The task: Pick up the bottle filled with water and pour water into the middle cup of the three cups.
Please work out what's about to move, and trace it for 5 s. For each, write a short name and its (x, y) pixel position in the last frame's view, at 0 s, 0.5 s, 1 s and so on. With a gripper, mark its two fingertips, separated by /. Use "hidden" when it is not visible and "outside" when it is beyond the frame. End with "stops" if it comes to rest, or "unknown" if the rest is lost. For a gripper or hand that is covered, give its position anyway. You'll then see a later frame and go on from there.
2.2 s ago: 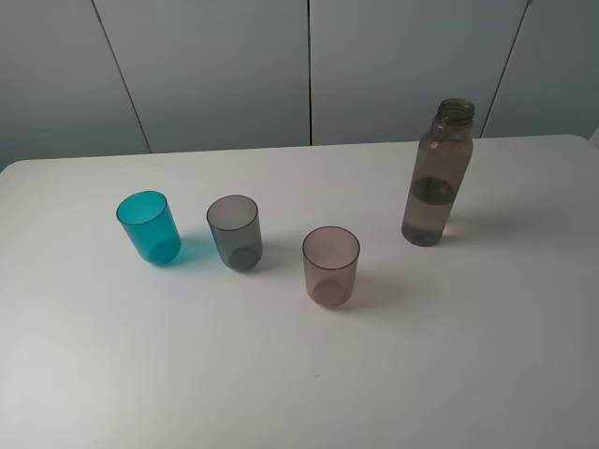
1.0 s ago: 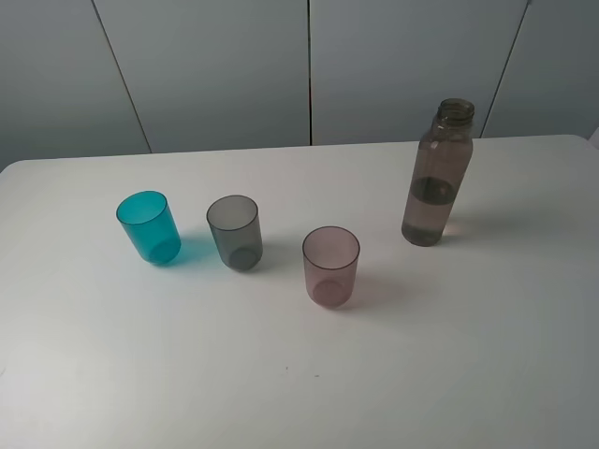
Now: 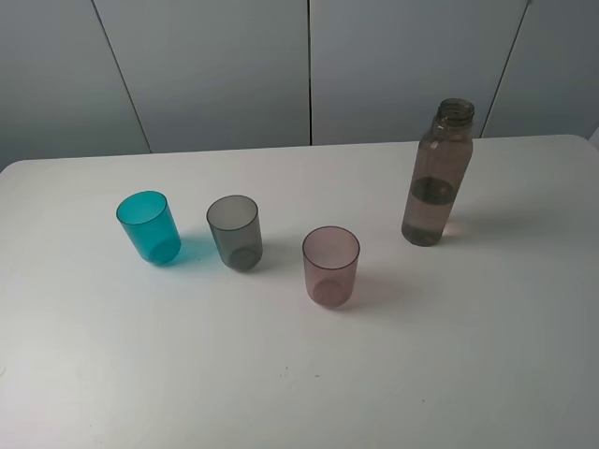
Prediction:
black robot gripper: outside outside outside outside (489, 121)/(490, 114) (464, 158)/(467, 152) (451, 204)/(455, 199) (443, 224)/(457, 217) (425, 234)/(453, 224) (411, 225)/(457, 216) (404, 217)/(460, 209)

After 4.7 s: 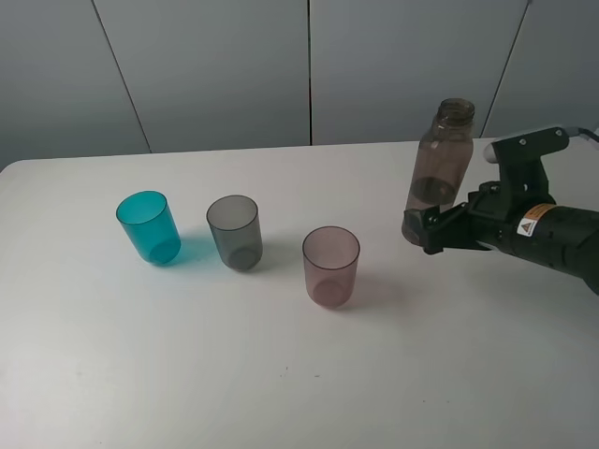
brown translucent bottle: (438, 174) (438, 174) (438, 174) (438, 174) (438, 174) (438, 174) (438, 174) (437, 174) (432, 174) (427, 173) (420, 124)
black robot gripper: (405, 216)/(461, 208) (402, 216)/(459, 209) (396, 202)/(455, 190) (394, 192)/(455, 180) (392, 189)/(453, 178) (390, 182)/(450, 170) (392, 180)/(447, 167) (394, 179)/(443, 168) (393, 178)/(438, 169) (390, 179)/(433, 170) (380, 137)/(428, 126)

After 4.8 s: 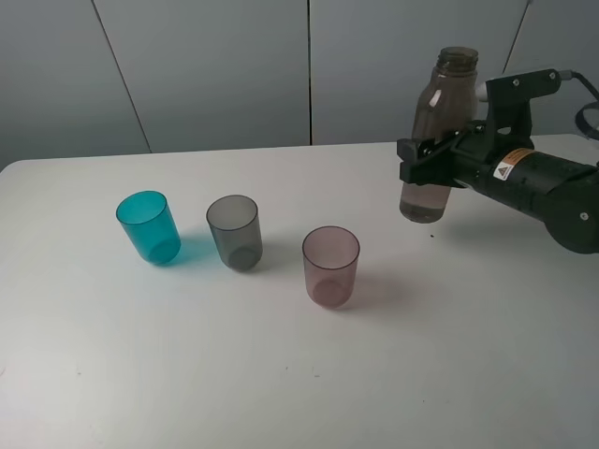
brown translucent bottle: (440, 136) (378, 101) (316, 70) (282, 107) (277, 118) (279, 123) (281, 121) (283, 120) stops
black robot gripper: (399, 147)/(447, 138) (339, 116)/(385, 103) (281, 89)/(325, 72) (259, 130)/(290, 101) (265, 140)/(285, 101) (278, 149)/(284, 100) (288, 147)/(284, 96) (291, 145)/(283, 94) (294, 143)/(282, 92) (297, 141)/(281, 90) (299, 137)/(280, 89)

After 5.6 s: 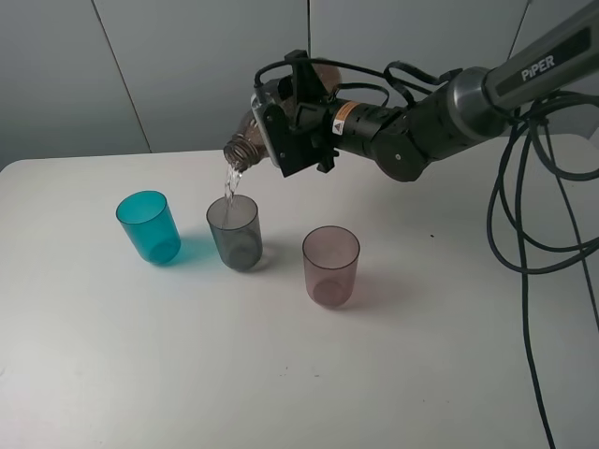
brown translucent bottle: (285, 113) (284, 109) (283, 105) (282, 103) (277, 105) (272, 107) (279, 102) (297, 92) (321, 84) (368, 108) (394, 129)
black robot gripper: (301, 132)/(277, 86) (302, 128)/(275, 84) (302, 123)/(271, 82) (301, 119)/(262, 78) (294, 116)/(252, 82) (288, 113)/(243, 86) (285, 111)/(257, 84) (285, 109)/(289, 78) (292, 109)/(327, 74) (337, 126)/(374, 99) (361, 140)/(401, 122)

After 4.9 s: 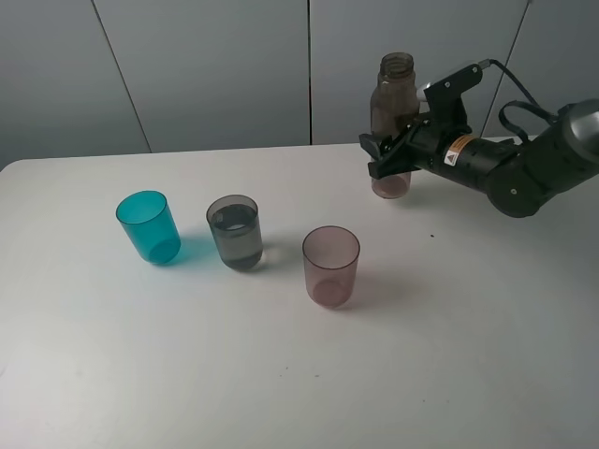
brown translucent bottle: (394, 127) (394, 136) (395, 140) (396, 144) stops
black robot gripper: (361, 139)/(401, 121) (361, 145)/(402, 130) (360, 150)/(404, 134) (358, 155)/(406, 138) (364, 169)/(414, 154) (391, 170)/(436, 159) (416, 154)/(451, 146) outside outside outside outside

